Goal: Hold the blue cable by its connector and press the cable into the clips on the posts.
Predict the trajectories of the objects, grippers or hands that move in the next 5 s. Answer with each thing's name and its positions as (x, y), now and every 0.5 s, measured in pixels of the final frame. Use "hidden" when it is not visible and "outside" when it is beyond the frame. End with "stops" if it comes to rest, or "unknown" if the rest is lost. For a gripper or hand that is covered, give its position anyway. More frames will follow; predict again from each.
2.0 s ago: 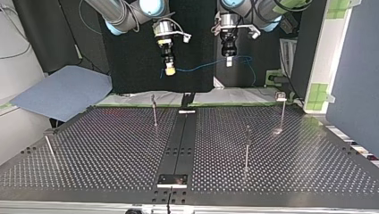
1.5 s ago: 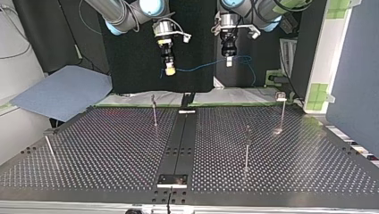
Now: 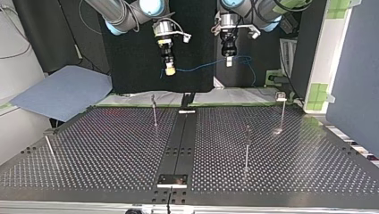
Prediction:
blue cable: (220, 61) (220, 61) (220, 61) (220, 61) (220, 61) (221, 60) (221, 56) (221, 56) (223, 60) (227, 74) (232, 91)
robot's left gripper: (229, 65) (229, 65) (229, 65) (229, 65) (229, 65) (233, 64) (235, 58) (234, 58) (237, 63) (241, 78) (247, 95)
robot's right gripper: (171, 70) (171, 70) (171, 70) (171, 70) (170, 69) (170, 69) (170, 69) (170, 72) (169, 74) (168, 85) (174, 95)

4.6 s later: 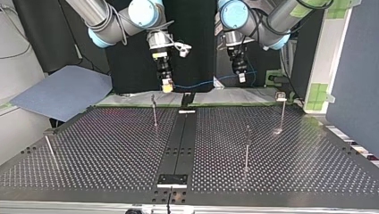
blue cable: (227, 77) (233, 94) (240, 98) (240, 101) (243, 110) (245, 116) (245, 121) (247, 125) stops
robot's left gripper: (243, 81) (249, 98) (259, 101) (257, 100) (256, 108) (256, 116) (256, 123) (263, 127) (265, 132) (267, 140) (269, 145)
robot's right gripper: (169, 86) (174, 97) (178, 108) (185, 112) (191, 112) (189, 118) (188, 122) (191, 121) (190, 125) (189, 127) (188, 128)

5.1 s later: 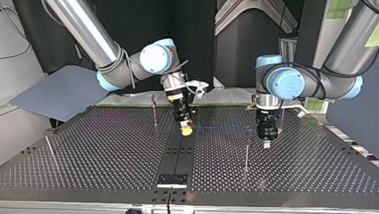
blue cable: (249, 127) (247, 132) (247, 136) stops
robot's left gripper: (267, 146) (268, 152) (270, 152) (272, 151) (271, 141) (270, 124) (262, 104) (256, 106) (256, 105) (250, 107) (263, 110)
robot's right gripper: (188, 128) (183, 135) (178, 140) stops

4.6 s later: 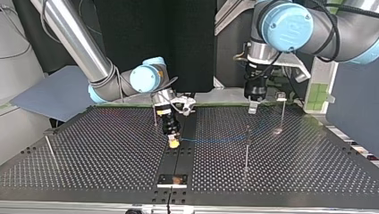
robot's left gripper: (252, 107) (266, 111) (270, 112) (270, 111) (264, 111) (248, 115) (235, 126) (232, 129) (235, 138) (230, 140) (227, 149)

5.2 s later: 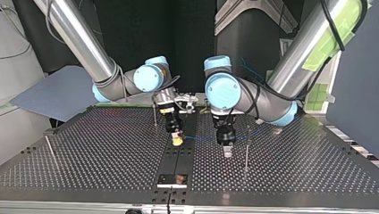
blue cable: (245, 137) (245, 137) (245, 137) (244, 135) (243, 133) (242, 131) (241, 130) (240, 130) (239, 129) stops
robot's left gripper: (229, 151) (230, 155) (229, 154) (227, 152) (218, 145) (212, 137) (210, 132) (210, 122) (212, 116) (210, 108) (207, 103)
robot's right gripper: (179, 138) (180, 137) (180, 136) (178, 137) (177, 136) (169, 130) (166, 122) (165, 114) (165, 102) (163, 92) (155, 86)

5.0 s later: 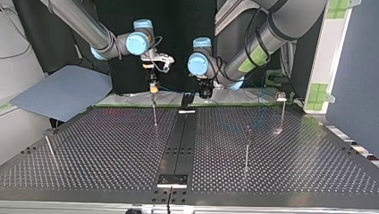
blue cable: (237, 128) (235, 128) (234, 127) (232, 127) (230, 127) (228, 126) (226, 126) stops
robot's left gripper: (207, 103) (201, 101) (196, 95) (190, 93) (181, 88) (172, 89) (167, 90) (160, 100) (160, 100) (160, 94) (164, 100)
robot's right gripper: (155, 86) (152, 82) (143, 83) (136, 85) (136, 88) (130, 91) (127, 95) (125, 95) stops

